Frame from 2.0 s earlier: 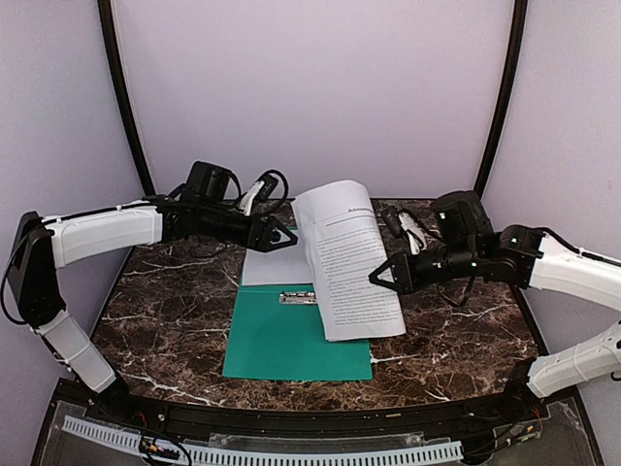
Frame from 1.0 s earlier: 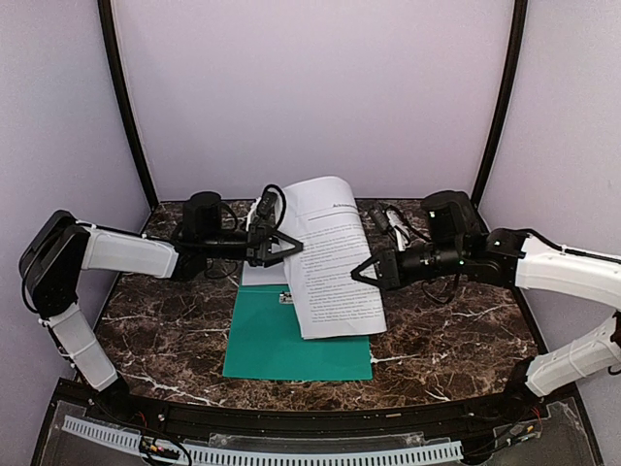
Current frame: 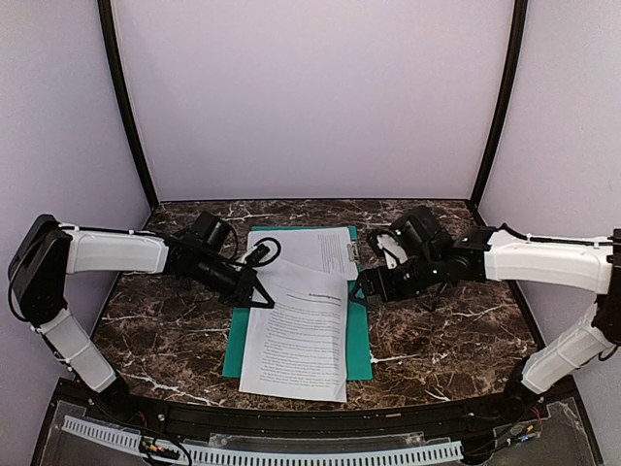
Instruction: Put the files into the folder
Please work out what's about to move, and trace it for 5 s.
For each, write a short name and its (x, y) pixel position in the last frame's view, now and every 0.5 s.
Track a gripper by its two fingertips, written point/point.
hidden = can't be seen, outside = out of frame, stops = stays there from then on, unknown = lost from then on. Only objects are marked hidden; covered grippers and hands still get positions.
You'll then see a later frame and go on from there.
printed text sheet: (298, 331) (292, 351) (292, 353) (292, 354) (292, 355) (292, 356) (290, 356) (288, 355) (262, 333) (219, 328) (202, 334)
robot's left gripper: (272, 305)/(273, 305) (264, 329)/(265, 329) (261, 336)/(263, 335) (262, 334)/(268, 330) (261, 335)/(266, 332) (261, 335)/(266, 332) (261, 332)/(264, 331) (261, 331)/(261, 331) (239, 304)/(239, 304) (200, 294)/(201, 294) (185, 300)/(186, 300)
robot's right gripper: (351, 297)/(383, 292) (332, 326)/(357, 320) (320, 345)/(341, 337) (320, 345)/(339, 337) (319, 346)/(338, 336) (318, 347)/(337, 335) (317, 346)/(336, 335) (315, 347)/(340, 331) (317, 320)/(347, 303) (316, 293)/(343, 279) (302, 293)/(326, 279)

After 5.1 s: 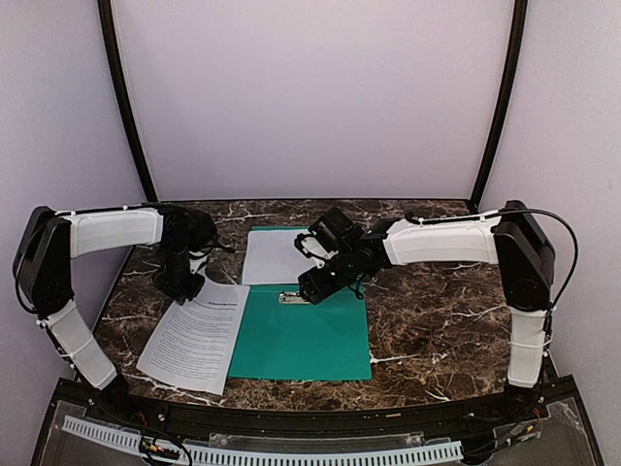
robot's left gripper: (181, 302)/(182, 303) (159, 295)/(178, 309) (192, 273)/(216, 279) (272, 282)/(280, 279) (283, 289)/(288, 287) (282, 291)/(288, 289) (283, 292)/(287, 291) (284, 294)/(285, 294) (283, 297)/(283, 297) stops
robot's right gripper: (302, 295)/(326, 281) (304, 298)/(328, 284) (310, 298)/(334, 287) (313, 294)/(328, 289) (313, 303)/(326, 299) (313, 302)/(325, 299) (312, 303)/(324, 299) (311, 303)/(324, 299) (309, 304)/(323, 293) (307, 305)/(315, 295) (309, 303)/(316, 295)

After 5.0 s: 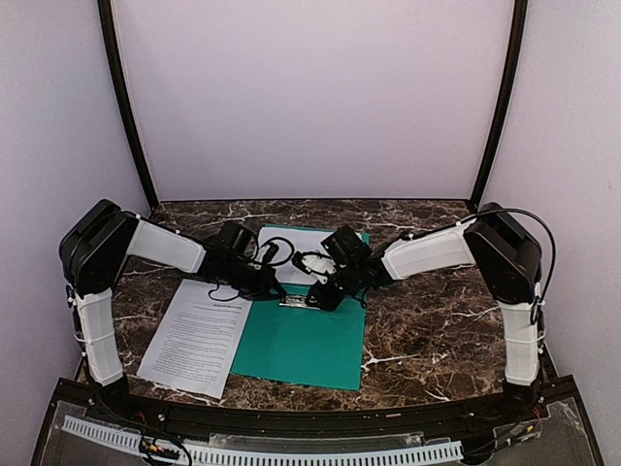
robot's left gripper: (282, 300)/(283, 299) (281, 301)/(281, 301) (278, 298)/(279, 298) (282, 292)/(283, 292) (310, 297)/(317, 296) (304, 296)/(321, 302) (248, 296)/(277, 307) (239, 285)/(268, 286) (247, 279)/(275, 280) (241, 274)/(269, 276) (237, 279)/(265, 279)
robot's right gripper: (309, 303)/(316, 295) (308, 303)/(315, 296) (308, 301)/(314, 295) (312, 302)/(322, 293) (333, 299)/(345, 291) (343, 310)/(358, 302) (337, 326)/(362, 319) (342, 332)/(369, 328) (336, 326)/(361, 326) stops

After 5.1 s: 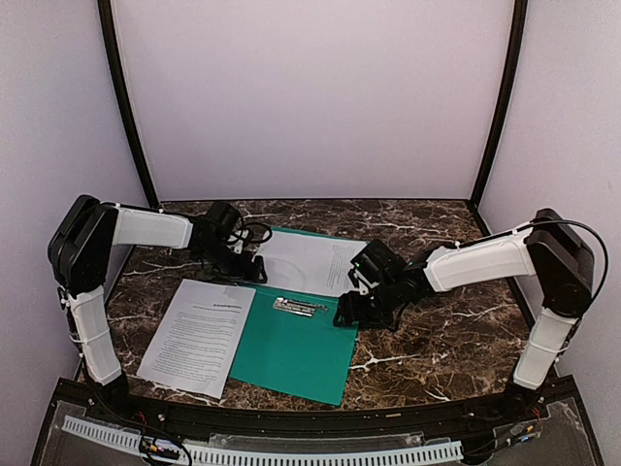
green folder with metal clip: (297, 313) (304, 308) (318, 300) stops
clipped white sheet with short paragraph: (311, 263) (314, 259) (319, 252) stops
robot's left gripper: (239, 280)/(266, 281) (247, 280)/(270, 277) (262, 277)/(286, 273) (211, 266)/(246, 268) (156, 297)/(191, 292) (151, 319)/(184, 308) (158, 316)/(186, 304) (171, 314)/(192, 302) (178, 317)/(194, 306) (183, 322)/(193, 315) (185, 308)/(192, 302)
robot's right gripper: (335, 322)/(360, 324) (341, 314)/(366, 317) (361, 294)/(387, 296) (331, 281)/(364, 276) (232, 306)/(259, 299) (223, 322)/(249, 320) (223, 326)/(250, 328) (219, 321)/(246, 330) (221, 320)/(245, 329) (221, 321)/(244, 329) (235, 317)/(260, 322)

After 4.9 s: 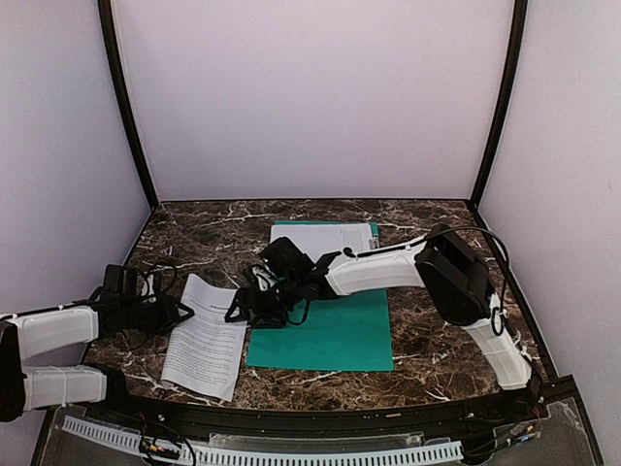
printed text sheet: (207, 339) (196, 295) (224, 273) (224, 279) (243, 293) (265, 326) (272, 339) (275, 345) stops
mostly blank white sheet: hidden hidden (230, 282) (179, 309) stops
robot's left gripper: (185, 318)/(193, 312) (184, 276)/(190, 269) (201, 257)/(204, 248) (200, 264)/(205, 257) (217, 277)/(221, 269) (234, 306)/(241, 298) (212, 307)/(234, 298) (161, 287)/(192, 276) (154, 272)/(184, 260) stops
robot's right gripper: (228, 319)/(253, 326) (249, 297)/(274, 301) (248, 290)/(269, 296) (258, 286)/(279, 291) (283, 281)/(307, 282) (293, 282)/(317, 282) (279, 292)/(303, 288) (206, 334)/(221, 315) (208, 356)/(218, 334) (207, 356)/(213, 340) (201, 346)/(202, 345)

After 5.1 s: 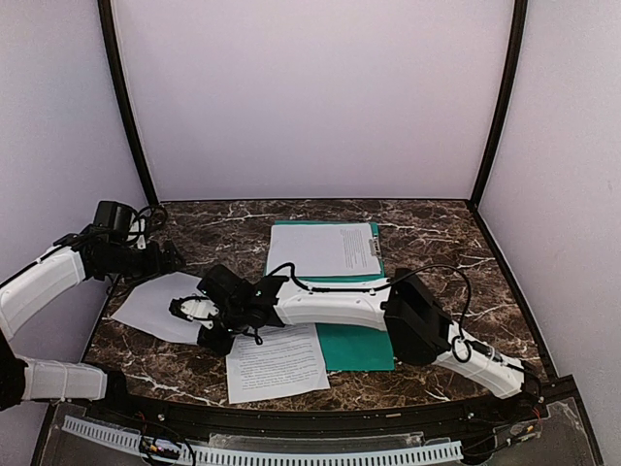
printed text sheet: (275, 345) (284, 349) (287, 350) (287, 350) (287, 350) (287, 350) (288, 350) (294, 355) (296, 359) (293, 354) (289, 354)
mostly blank white sheet: (177, 309) (179, 310) (238, 303) (326, 320) (362, 331) (369, 334) (369, 334) (372, 335) (370, 334) (387, 331) (390, 331)
green folder with metal clip: (322, 298) (322, 298) (322, 298) (322, 298) (322, 298) (322, 298) (322, 298) (322, 298) (323, 298) (335, 296) (336, 296)
robot's left gripper: (154, 274)/(185, 262) (139, 246)/(170, 232) (145, 244)/(175, 229) (169, 271)/(196, 259) (200, 299)/(229, 294) (218, 302)/(245, 302) (234, 302)/(260, 311) (243, 306)/(254, 312) (243, 309)/(244, 310) (233, 307)/(234, 307) (222, 313)/(224, 314)
robot's right gripper: (200, 345)/(201, 344) (207, 303)/(207, 302) (298, 266)/(299, 266) (398, 315)/(399, 315) (440, 337)/(443, 337) (414, 320)/(443, 320) (339, 324)/(361, 317) (332, 339)/(351, 332) (332, 336)/(351, 330) (351, 331)/(375, 326) (322, 358)/(347, 344)

